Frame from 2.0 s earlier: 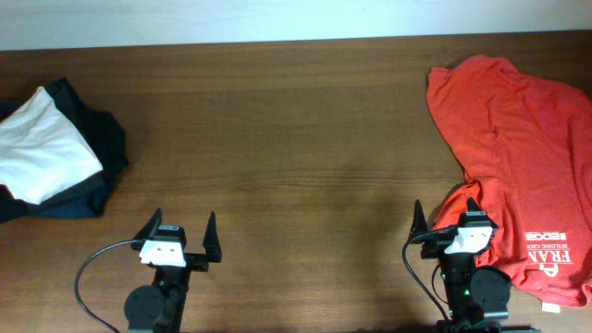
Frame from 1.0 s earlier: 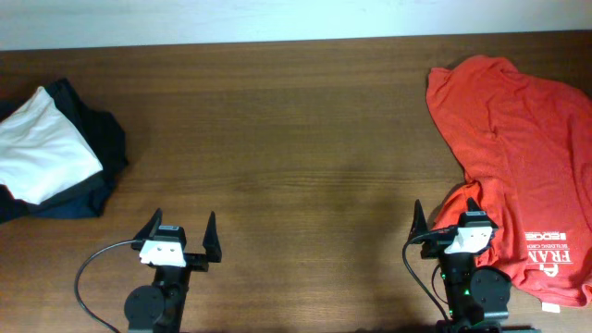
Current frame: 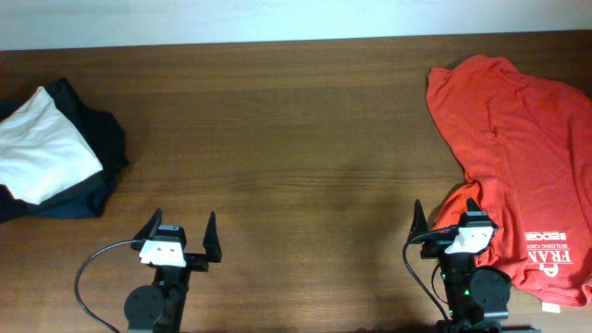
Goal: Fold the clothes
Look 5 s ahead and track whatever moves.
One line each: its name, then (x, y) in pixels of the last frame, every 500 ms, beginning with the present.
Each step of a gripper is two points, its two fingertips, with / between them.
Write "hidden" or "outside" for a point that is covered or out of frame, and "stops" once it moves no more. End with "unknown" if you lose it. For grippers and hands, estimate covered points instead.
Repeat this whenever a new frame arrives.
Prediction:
red T-shirt with white print: (525, 180) (525, 180) (525, 181) (523, 183) (462, 193) (407, 203) (405, 203) (405, 203) (405, 203) (345, 184) (284, 164)
robot's left gripper: (162, 210)/(212, 213) (166, 213)/(214, 217) (162, 192)/(212, 194) (163, 195)/(213, 196) (161, 186)/(211, 188) (167, 185)/(216, 187) (237, 236)/(268, 230) (264, 236)/(264, 236) (238, 215)/(263, 214) (230, 154)/(230, 154) (208, 202)/(248, 192)
robot's right gripper: (419, 201)/(468, 200) (417, 211)/(464, 210) (410, 191)/(455, 193) (444, 221)/(463, 230) (339, 214)/(340, 214) (317, 191)/(356, 187) (409, 181)/(451, 195) stops

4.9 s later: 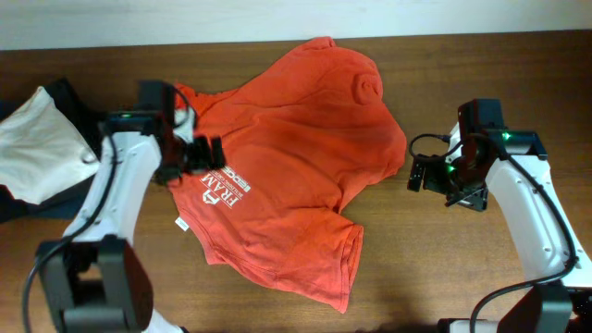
red T-shirt with white print: (284, 164) (284, 164) (261, 150) (261, 150) (260, 147) (258, 140) (251, 136) (263, 137) (267, 143) stops
robot's left gripper: (187, 177)/(228, 168) (237, 245)/(263, 237) (165, 190)/(197, 172) (205, 260)/(247, 247) (223, 249)/(223, 249) (180, 245)/(180, 245) (143, 226)/(143, 226) (142, 220)/(142, 220) stops
robot's right gripper: (410, 185)/(453, 199) (410, 186)/(453, 199) (410, 186)/(453, 199) (409, 185)/(452, 198) (409, 181)/(451, 194) (362, 176)/(399, 180) (330, 165)/(356, 170) (383, 138)/(391, 139) (382, 183)/(409, 183) (375, 192)/(403, 194) (409, 146)/(445, 148)

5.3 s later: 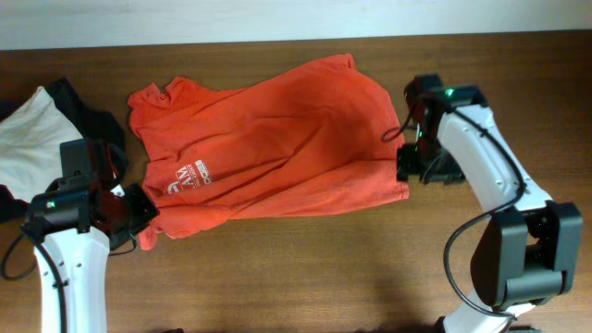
red T-shirt with white print: (267, 150) (265, 142) (264, 135) (262, 128) (293, 162) (292, 121) (295, 55) (310, 62) (317, 101) (324, 140) (324, 147)
robot's left gripper: (141, 221)/(141, 221) (141, 220)/(141, 220) (141, 217)/(141, 217) (111, 132)/(111, 132) (24, 95)/(24, 95) (90, 8)/(90, 8) outside (196, 142)/(196, 142) (183, 239)/(183, 239) (167, 191)/(167, 191) (198, 140)/(198, 140)
robot's right gripper: (406, 186)/(441, 187) (383, 201)/(410, 204) (398, 210)/(399, 210) (462, 105)/(462, 106) outside (484, 20)/(484, 20) outside (489, 132)/(489, 132) (480, 226)/(480, 226) (494, 204)/(495, 204) (478, 157)/(480, 158)

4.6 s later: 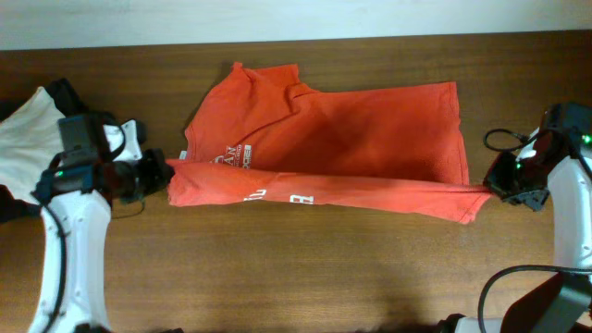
red T-shirt with white print: (326, 148) (323, 147) (323, 147) (323, 147) (323, 147) (327, 152) (338, 165) (350, 178) (344, 182) (332, 188) (330, 189)
robot's left gripper: (174, 170)/(174, 170) (198, 142)/(200, 141) (191, 179)/(215, 168) (189, 190)/(209, 181) (187, 197)/(208, 189) (186, 198)/(207, 189) (179, 243)/(201, 231) (182, 209)/(214, 195) (196, 237)/(196, 237) (165, 219)/(192, 207) (213, 102)/(239, 98)
robot's right gripper: (493, 187)/(494, 187) (474, 158)/(476, 159) (456, 179)/(480, 193) (450, 166)/(461, 173) (450, 137)/(455, 141) (435, 179)/(450, 186) (466, 225)/(478, 232) (479, 208)/(497, 219) (476, 210)/(494, 221) stops

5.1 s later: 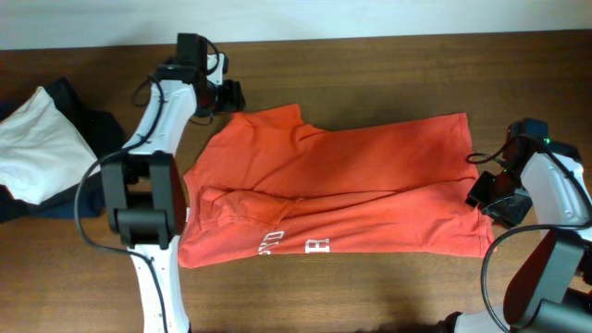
red T-shirt with white print: (330, 189) (330, 189) (330, 189) (330, 190) (330, 191) (331, 204) (331, 218) (329, 222) (329, 222) (329, 223) (337, 221)
robot's left gripper: (224, 105)/(247, 102) (242, 109)/(242, 109) (239, 135)/(239, 135) (239, 135)/(239, 135) (236, 138)/(236, 138) (201, 159)/(201, 159) (189, 195)/(189, 195) (177, 228)/(205, 223) (212, 217)/(237, 212) (201, 230)/(226, 225) (192, 209)/(218, 202)
robot's right gripper: (472, 209)/(492, 222) (472, 209)/(493, 222) (459, 130)/(488, 141) (443, 112)/(468, 120) (461, 126)/(463, 127) (487, 186)/(490, 188) (501, 212)/(505, 214) (482, 221)/(514, 234) (457, 219)/(491, 230) (454, 223)/(482, 229) (474, 225)/(475, 225)

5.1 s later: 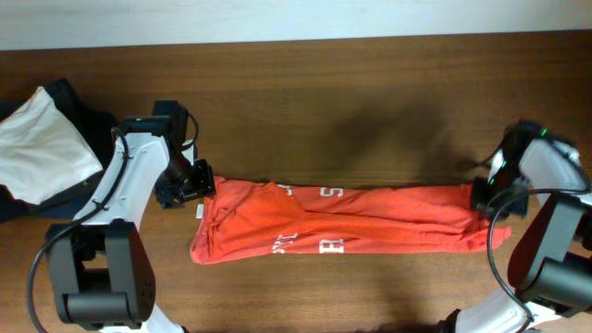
red T-shirt with white print: (339, 221) (318, 220) (308, 220) (300, 219) (262, 213) (271, 216) (278, 214) (278, 212) (278, 212) (278, 212) (290, 209)
robot's left gripper: (186, 207)/(213, 199) (184, 208)/(212, 199) (183, 209)/(214, 200) (196, 227)/(234, 219) (193, 218)/(194, 218) (248, 188)/(249, 188) (300, 215)/(300, 215) (296, 207)/(320, 216) (186, 153)/(215, 146) (198, 185)/(225, 178) (200, 184)/(228, 177)
robot's right gripper: (482, 219)/(482, 219) (397, 202)/(397, 202) (349, 204)/(373, 198) (370, 205)/(397, 202) (391, 204)/(418, 202) (415, 201)/(443, 202) (415, 202)/(444, 202) (413, 202)/(446, 202) (299, 186)/(324, 176) (300, 178)/(310, 178) (362, 200)/(389, 201)

